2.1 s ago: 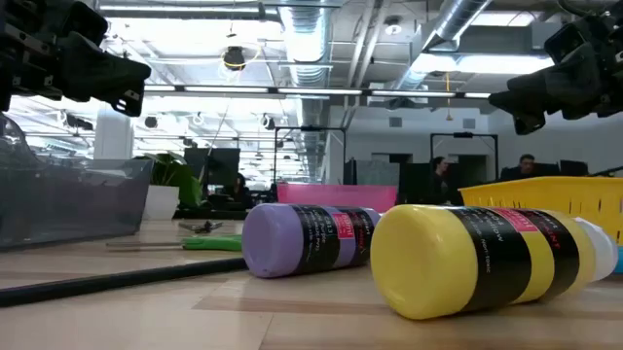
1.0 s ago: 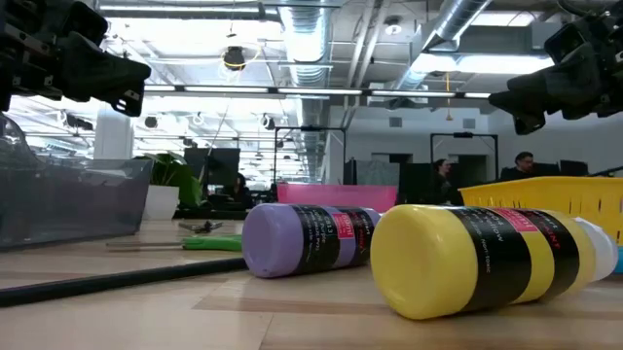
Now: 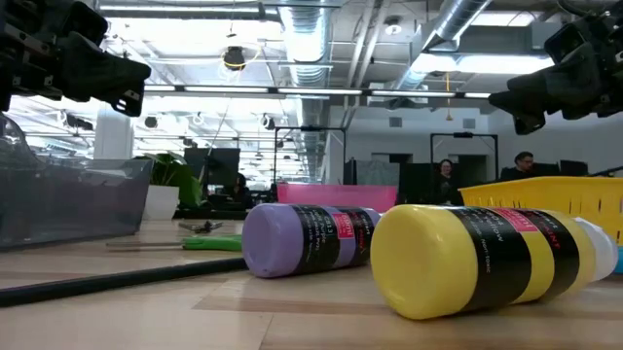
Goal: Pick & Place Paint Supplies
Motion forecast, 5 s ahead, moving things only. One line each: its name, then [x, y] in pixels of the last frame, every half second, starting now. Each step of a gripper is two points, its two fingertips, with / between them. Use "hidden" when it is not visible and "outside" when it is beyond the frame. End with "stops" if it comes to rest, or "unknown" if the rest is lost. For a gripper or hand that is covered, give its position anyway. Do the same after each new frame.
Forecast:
robot's left gripper: [149, 73]/[149, 73] [150, 61]/[150, 61] outside outside outside [165, 3]/outside [168, 9]/[178, 5] stops
robot's right gripper: [506, 91]/[489, 103] [500, 66]/[484, 78] outside/[499, 8] outside/[495, 7] [482, 6]/[478, 18] [467, 101]/[460, 97] [470, 157]/[458, 157] [480, 190]/[462, 190] [473, 203]/[457, 200] [476, 213]/[461, 207] [478, 220]/[460, 213]

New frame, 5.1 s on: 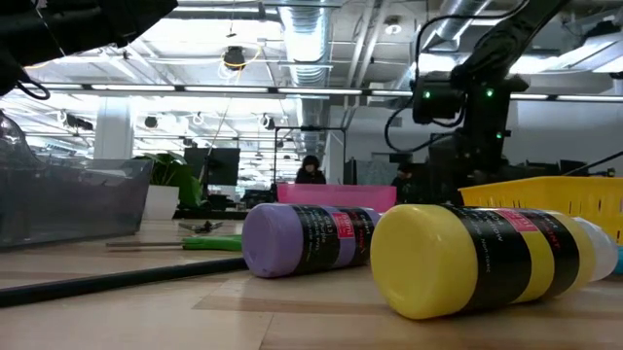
green paint bottle: hidden hidden hidden hidden hidden hidden hidden [413, 140] [388, 136] [375, 146] [374, 163]
robot's right gripper: [481, 225]/[461, 218] [486, 236]/[465, 229] [485, 236]/[466, 229] [467, 229]/[453, 223] [463, 228]/[445, 219] [454, 225]/[443, 219] [430, 191]/[426, 188] [398, 109]/[397, 114] [378, 109]/[376, 116] [370, 112]/[368, 122] [368, 135]/[366, 142]

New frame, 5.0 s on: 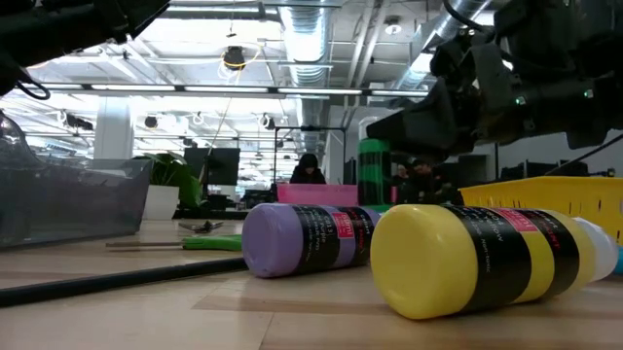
green paint bottle: [374, 163] [368, 174] [369, 181] [369, 183] stops
robot's right gripper: [368, 135]/[366, 142] [363, 143]/[362, 150] [365, 151]/[363, 157] [367, 151]/[364, 157] [367, 142]/[362, 155] [364, 113]/[360, 129] [392, 58]/[385, 72] [361, 72]/[350, 82] [354, 108]/[343, 115] [367, 119]/[351, 128] [374, 156]/[358, 162]

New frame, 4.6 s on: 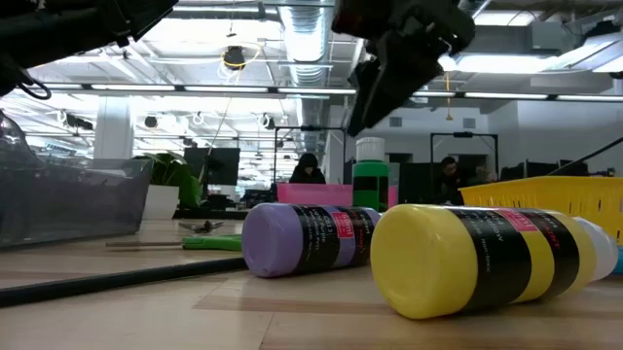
green paint bottle: [370, 186] [370, 186] [369, 186] [372, 182] [405, 136] [469, 112] [524, 142] [541, 176] [541, 193] stops
robot's right gripper: [366, 125]/[351, 134] [374, 156]/[359, 161] [373, 157]/[358, 161] [366, 157]/[359, 159] [392, 94]/[386, 98] [471, 76]/[466, 79] [524, 111]/[521, 114] [538, 142]/[536, 146] [536, 162]/[533, 164] [535, 161]/[528, 164] [534, 158]/[526, 163]

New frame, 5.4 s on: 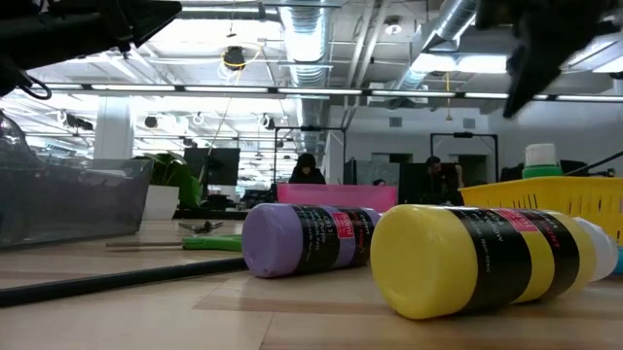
yellow paint bottle: [491, 260] [491, 260] [491, 260] [491, 260] [491, 260] [491, 260] [493, 260] [496, 260] [453, 230] [385, 143] [341, 57]
robot's left gripper: [176, 13]/[182, 6] [177, 15]/[183, 8] [177, 14]/[182, 6] [192, 28]/[189, 15] [191, 21]/outside [186, 9]/outside [186, 8]/outside [186, 7]/outside [186, 7]/outside [216, 4]/outside outside
robot's right gripper: [515, 106]/[506, 118] [512, 10]/[479, 51] [546, 23]/[470, 71] [533, 121]/[451, 146] outside/[526, 194] [616, 230]/[515, 226] [612, 225]/[513, 223] outside/[527, 269] [571, 270]/[522, 262] [426, 151]/[412, 146] [381, 69]/[376, 65]

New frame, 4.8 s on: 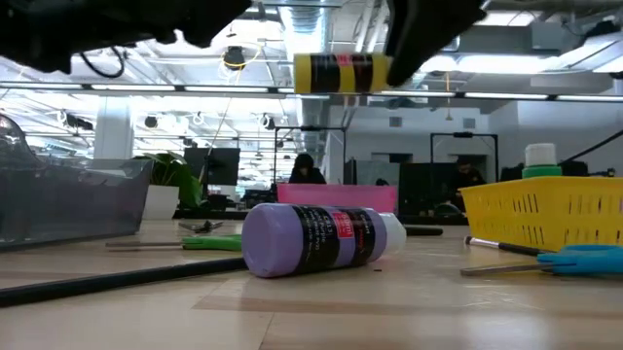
yellow paint bottle: [349, 73] [329, 34] [308, 9] [310, 10] hidden hidden hidden hidden hidden hidden hidden
robot's left gripper: outside outside outside [286, 0]/outside [286, 7]/[282, 1] [285, 22]/[285, 10] outside outside outside outside outside
robot's right gripper: [391, 87]/[384, 82] [364, 49]/[360, 44] [344, 24]/[341, 20] [345, 24]/[343, 21] [346, 25]/[343, 21] outside outside outside outside outside outside

